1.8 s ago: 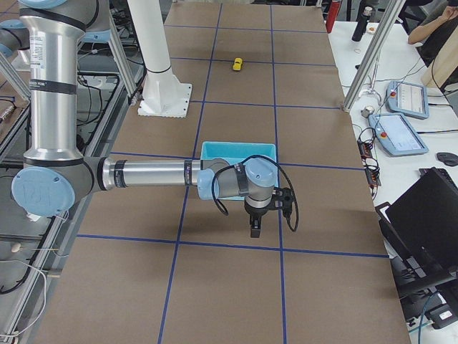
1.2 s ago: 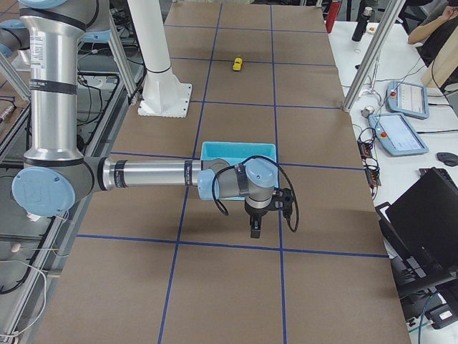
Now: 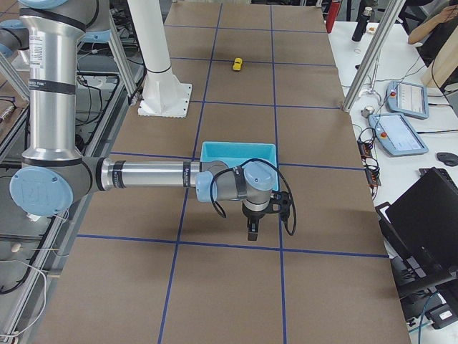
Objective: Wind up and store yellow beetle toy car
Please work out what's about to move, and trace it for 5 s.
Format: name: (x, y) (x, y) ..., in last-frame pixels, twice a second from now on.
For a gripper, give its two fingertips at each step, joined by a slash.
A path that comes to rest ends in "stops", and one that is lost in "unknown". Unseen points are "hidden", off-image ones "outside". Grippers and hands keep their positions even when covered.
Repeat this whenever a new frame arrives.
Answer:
robot's left gripper: outside/(252, 3) (256, 15)/(249, 19) (250, 37)/(239, 39) (241, 53)/(228, 55) (241, 56)/(227, 55) (243, 56)/(229, 56) (243, 61)/(230, 61) (239, 66)/(225, 65) (239, 66)/(226, 65) (241, 66)/(228, 65) (243, 65)/(230, 65)

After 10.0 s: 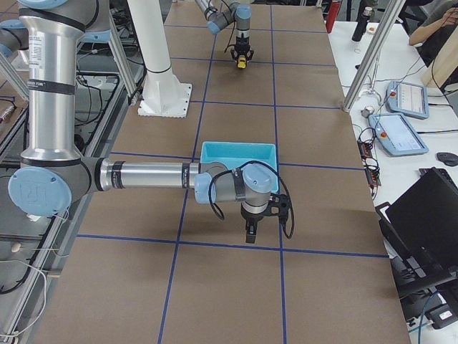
yellow beetle toy car: (242, 62) (242, 61) (241, 61) (241, 60) (242, 58) (241, 57) (240, 57) (241, 55) (240, 54) stops
robot's left gripper: (244, 66)/(236, 66) (244, 66)/(237, 66) (244, 66)/(236, 66) (243, 65)/(236, 64) (244, 63)/(236, 63) (243, 62)/(236, 62) (243, 61)/(235, 60) (243, 60)/(235, 59) (242, 58)/(235, 58) stops

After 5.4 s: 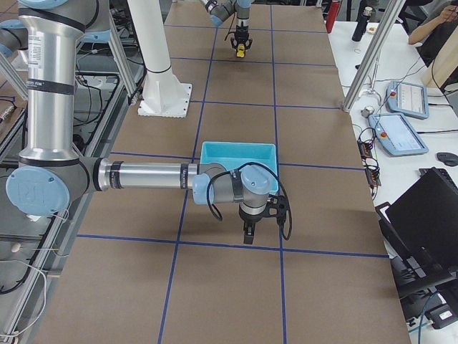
yellow beetle toy car: (241, 51) (236, 78) (230, 106) (225, 130) (223, 143) stops
robot's left gripper: (243, 55)/(236, 55) (247, 53)/(234, 52) (253, 43)/(240, 44) (261, 21)/(250, 24) (259, 1)/(254, 8) outside outside stops
robot's right gripper: (249, 216)/(247, 239) (249, 216)/(248, 240) (249, 216)/(247, 240) (248, 215)/(246, 239) (249, 209)/(249, 233) (271, 154)/(279, 174) (254, 111)/(269, 123) (238, 121)/(258, 126) (229, 129)/(248, 130) (218, 134)/(236, 136) (214, 139)/(232, 140)

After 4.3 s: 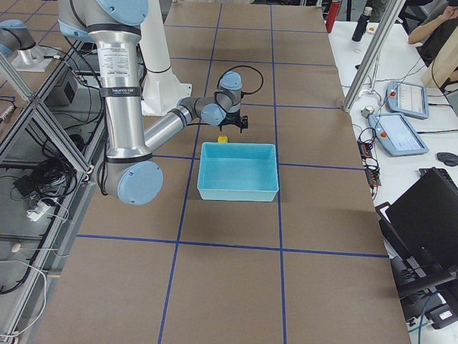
yellow beetle toy car: (223, 143) (223, 143) (223, 143) (222, 142) (221, 142) (220, 142) (229, 141) (237, 140) (245, 140) (244, 162) (242, 177)
robot's right gripper: (222, 130)/(241, 132) (215, 137)/(233, 138) (212, 140)/(230, 141) (211, 140)/(229, 141) (210, 142)/(227, 143) (214, 143)/(225, 143) (219, 133)/(228, 133) (231, 123)/(241, 125) (241, 144)/(252, 145) (242, 167)/(252, 168) (235, 176)/(245, 177)

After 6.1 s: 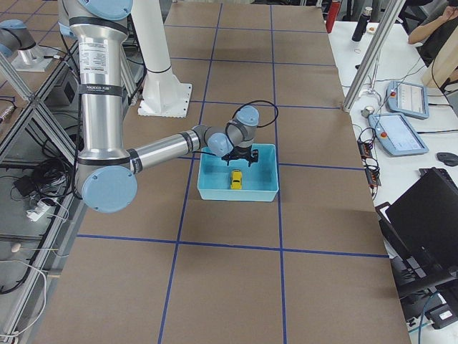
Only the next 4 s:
robot's right gripper: (229, 162)/(249, 163) (243, 154)/(265, 158) (260, 159)/(278, 175) (266, 191)/(270, 215) (262, 213)/(266, 238) stops

